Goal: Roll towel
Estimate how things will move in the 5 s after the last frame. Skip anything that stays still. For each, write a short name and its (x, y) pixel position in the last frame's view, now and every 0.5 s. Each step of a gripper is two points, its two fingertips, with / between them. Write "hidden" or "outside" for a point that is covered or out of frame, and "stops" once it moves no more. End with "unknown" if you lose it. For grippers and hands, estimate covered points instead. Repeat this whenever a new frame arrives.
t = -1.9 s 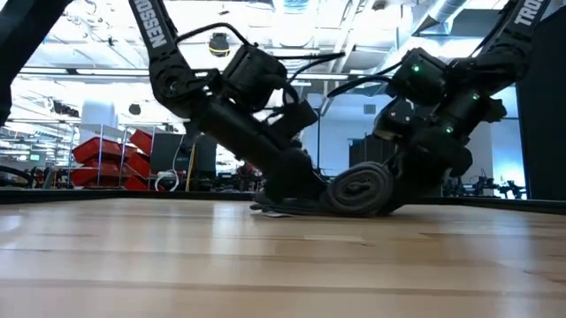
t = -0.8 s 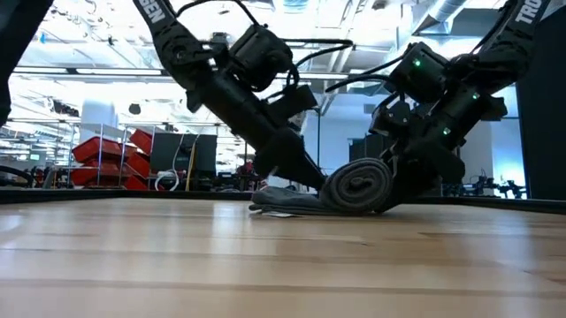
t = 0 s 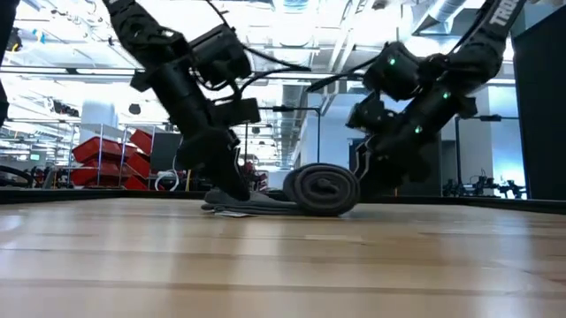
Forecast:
gray towel: (296, 194) (293, 194) (297, 194) (318, 193) (333, 189) (336, 187) (335, 187) (332, 188) (332, 189) stops
left gripper: (248, 201)/(244, 199) (255, 199)/(251, 197) (300, 160)/(296, 158) (315, 204)/(309, 202) (333, 204)/(327, 201) (335, 198)/(330, 196) (329, 188)/(325, 187) (313, 172)/(310, 171) (257, 201)/(254, 200) (261, 209)/(260, 205) (264, 211)/(264, 206)
right gripper: (354, 202)/(350, 198) (360, 201)/(356, 197) (374, 213)/(365, 206) (377, 212)/(369, 206) (376, 195)/(371, 191) (379, 188)/(374, 183) stops

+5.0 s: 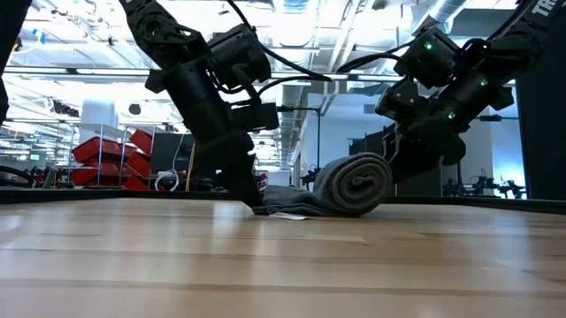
gray towel: (336, 189) (325, 187) (315, 185) (310, 185) (309, 185) (307, 187) (305, 188) (297, 189) (290, 189) (284, 190) (281, 191)
left gripper: (264, 211)/(264, 206) (270, 212)/(270, 207) (276, 213)/(277, 208) (276, 213)/(277, 208) (277, 213)/(278, 208) (277, 198)/(278, 194) (309, 152)/(305, 150) (286, 188)/(282, 186) (278, 191)/(274, 190) (271, 195)/(267, 193) (268, 196)/(263, 195)
right gripper: (382, 187)/(377, 183) (356, 182)/(351, 177) (331, 177)/(325, 171) (311, 169)/(307, 164) (313, 172)/(309, 168) (318, 182)/(313, 178) (318, 184)/(313, 179) (311, 180)/(305, 176) (294, 166)/(289, 162) (278, 151)/(273, 148) (269, 154)/(264, 150)

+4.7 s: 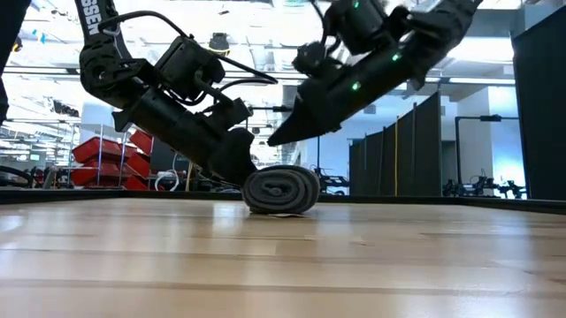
left gripper: (268, 196)/(264, 194) (268, 197)/(263, 195) (267, 197)/(263, 195) (266, 197)/(262, 196) (266, 198)/(261, 196) (272, 160)/(267, 160) (274, 173)/(270, 173) (264, 126)/(259, 127) (217, 50)/(212, 55) (185, 56)/(181, 60) (166, 60)/(162, 63)
right gripper: (272, 146)/(267, 142) (267, 159)/(263, 156) (263, 172)/(258, 170) (265, 176)/(261, 173) (269, 177)/(265, 174) (271, 177)/(267, 174) (274, 162)/(270, 160) (304, 91)/(299, 88) (376, 49)/(372, 44) (410, 53)/(405, 49) (430, 56)/(425, 52)

